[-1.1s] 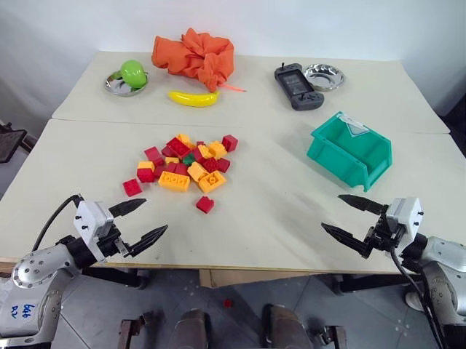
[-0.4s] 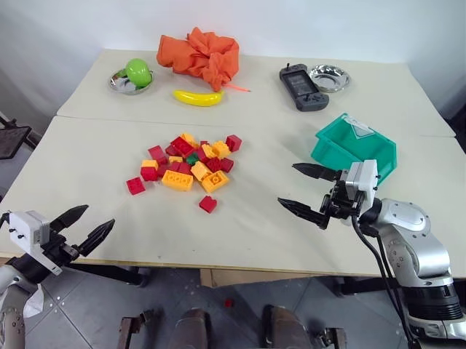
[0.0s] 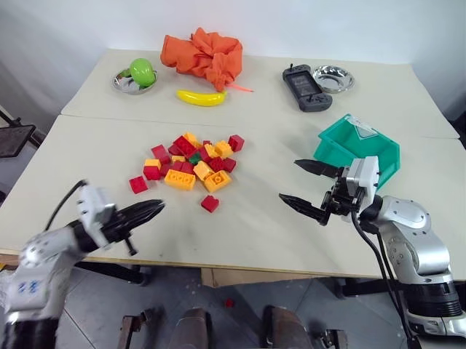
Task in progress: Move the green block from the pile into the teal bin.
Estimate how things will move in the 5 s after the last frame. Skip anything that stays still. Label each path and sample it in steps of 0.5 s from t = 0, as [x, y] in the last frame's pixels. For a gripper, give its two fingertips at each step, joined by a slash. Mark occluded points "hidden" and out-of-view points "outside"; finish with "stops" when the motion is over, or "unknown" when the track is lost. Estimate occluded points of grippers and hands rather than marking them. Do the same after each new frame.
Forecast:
green block: [196, 158] hidden [201, 153] [190, 158] [191, 157] [194, 157] [192, 156] [193, 156] [229, 132] [286, 194] [284, 195]
long yellow block: [180, 180] [171, 182] [173, 185] [173, 194] [177, 194] [179, 194] [178, 194] [177, 195] [184, 192] [180, 193] [180, 194]
red square block: [236, 142] [232, 137] [240, 135] [234, 135] [237, 135] [240, 135] [239, 135] [237, 135] [246, 135] [242, 135] [240, 135]
long red block: [185, 146] hidden hidden [157, 142] [161, 141] [165, 140] hidden hidden [171, 140] [166, 140] [165, 140]
yellow block: [191, 140] [184, 143] [180, 132] [174, 134] [177, 133] [180, 133] [179, 133] [178, 134] [188, 132] [183, 132] [181, 132]
small red block: [207, 145] [198, 142] [208, 116] [199, 123] [201, 124] [204, 124] [202, 124] [202, 124] [211, 123] [207, 123] [205, 124]
red and yellow block: [208, 152] [199, 148] [202, 133] [196, 134] [199, 134] [202, 134] [201, 134] [199, 134] [209, 134] [204, 133] [202, 134]
left gripper: [163, 201]/[165, 205] [208, 151]/[209, 153] [201, 157]/[202, 160] [141, 164]/[147, 173] [122, 163]/[140, 181] [163, 140]/[180, 164] [182, 140]/[197, 163] [187, 151]/[199, 167] [228, 124]/[237, 145] [285, 174]/[286, 203] [213, 151]/[218, 182]
right gripper: [294, 161]/[279, 194] [304, 156]/[285, 189] [300, 158]/[280, 190] [296, 157]/[276, 189] [295, 161]/[276, 192] [302, 162]/[283, 194] [316, 167]/[295, 198] [317, 162]/[295, 193] [349, 167]/[320, 196] [374, 192]/[340, 215] [330, 189]/[301, 208]

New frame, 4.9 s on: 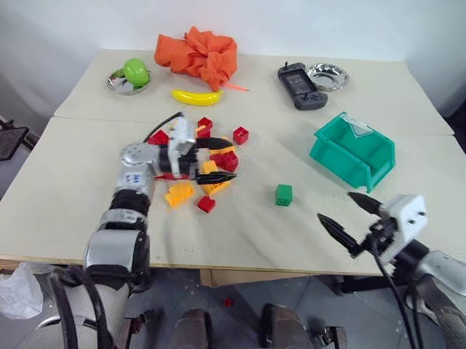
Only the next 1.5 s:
green block: [284, 195] [283, 194] [282, 193] [325, 141]
left gripper: [234, 144]/[237, 175] [206, 170]/[212, 202] [199, 193]/[205, 227] [209, 174]/[224, 201]
right gripper: [347, 193]/[317, 213] [308, 189]/[285, 202] [280, 188]/[264, 196] [331, 145]/[309, 146]

